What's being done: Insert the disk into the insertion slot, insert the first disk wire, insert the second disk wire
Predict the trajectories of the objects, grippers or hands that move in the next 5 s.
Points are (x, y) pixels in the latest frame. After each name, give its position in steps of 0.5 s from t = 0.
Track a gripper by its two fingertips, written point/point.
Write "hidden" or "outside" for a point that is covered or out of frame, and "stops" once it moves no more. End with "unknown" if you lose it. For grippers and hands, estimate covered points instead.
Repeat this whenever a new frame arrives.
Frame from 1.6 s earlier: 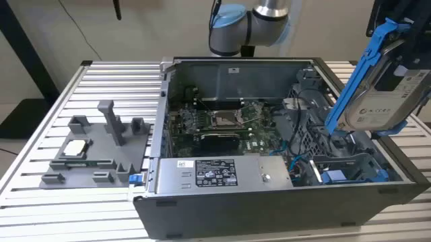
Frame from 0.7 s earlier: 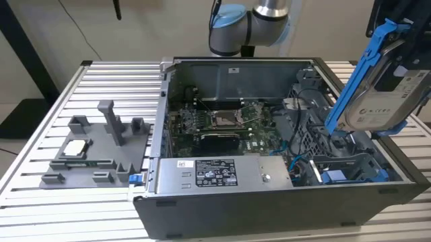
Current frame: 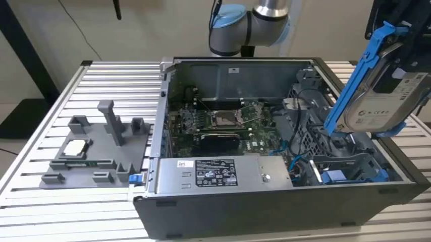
hard disk in blue caddy: (388, 85) (386, 88) (384, 92) (382, 95) (381, 97) (380, 99) (378, 101) (378, 102) (377, 104) (376, 106) (375, 108)
gripper: (369, 80)/(380, 90) (367, 84)/(377, 94) (366, 86)/(376, 97) (364, 89)/(374, 99) (363, 91)/(372, 102) (361, 93)/(371, 103) (360, 95)/(370, 105) (360, 95)/(369, 106) (359, 96)/(369, 107) (358, 99)/(367, 109) (357, 100)/(366, 111)

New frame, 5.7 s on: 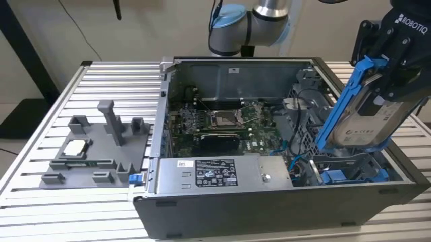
hard disk in blue caddy: (374, 110) (372, 113) (371, 117) (369, 120) (368, 123) (366, 128) (365, 132) (363, 136) (361, 140) (358, 145) (355, 150)
gripper: (356, 102)/(365, 112) (355, 104)/(364, 114) (354, 107)/(362, 117) (353, 111)/(361, 121) (351, 115)/(360, 125) (351, 119)/(359, 129) (351, 123)/(359, 133) (350, 126)/(358, 137) (348, 130)/(355, 141) (346, 134)/(354, 145) (344, 138)/(352, 148)

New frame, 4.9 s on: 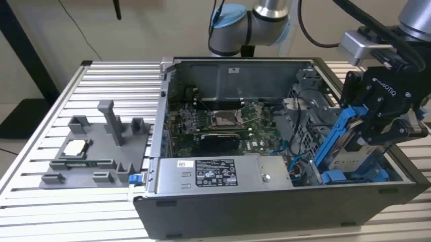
hard disk in blue caddy: (356, 149) (353, 152) (346, 163) (333, 181) stops
gripper: (345, 137)/(352, 148) (343, 140)/(350, 151) (342, 140)/(350, 151) (342, 138)/(351, 153) (343, 136)/(353, 150) (345, 133)/(355, 148) (345, 133)/(355, 147) (345, 132)/(356, 147) (345, 132)/(355, 146) (344, 130)/(354, 144) (342, 128)/(352, 142)

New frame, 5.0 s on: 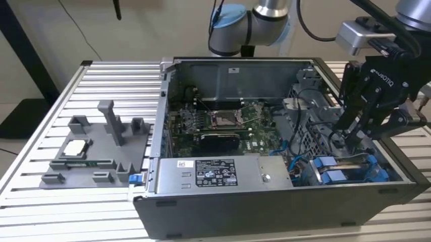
gripper: (342, 128)/(352, 142) (343, 126)/(353, 140) (343, 124)/(353, 138) (345, 122)/(355, 136) (344, 122)/(354, 136) (341, 121)/(351, 135) (339, 120)/(348, 134) stops

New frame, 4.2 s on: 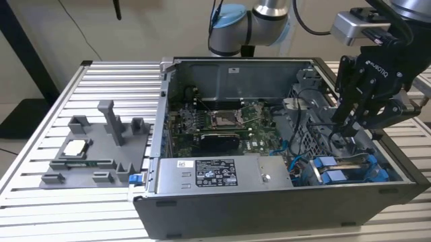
gripper: (338, 121)/(348, 134) (337, 121)/(347, 134) (336, 122)/(345, 135) (334, 123)/(343, 136) (335, 123)/(343, 136) (336, 126)/(340, 133) (337, 127)/(339, 131) stops

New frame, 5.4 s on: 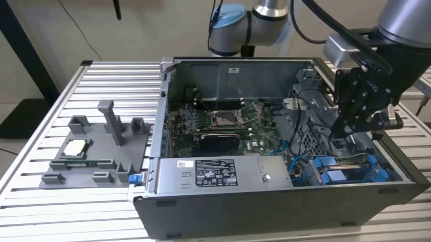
gripper: (338, 131)/(340, 135) (338, 132)/(341, 136) (339, 132)/(341, 136) (340, 133)/(343, 137) (342, 134)/(345, 138) (344, 137)/(346, 141) (346, 141)/(348, 145) (348, 145)/(350, 149) (349, 148)/(352, 152) (352, 148)/(355, 152) (354, 148)/(357, 153)

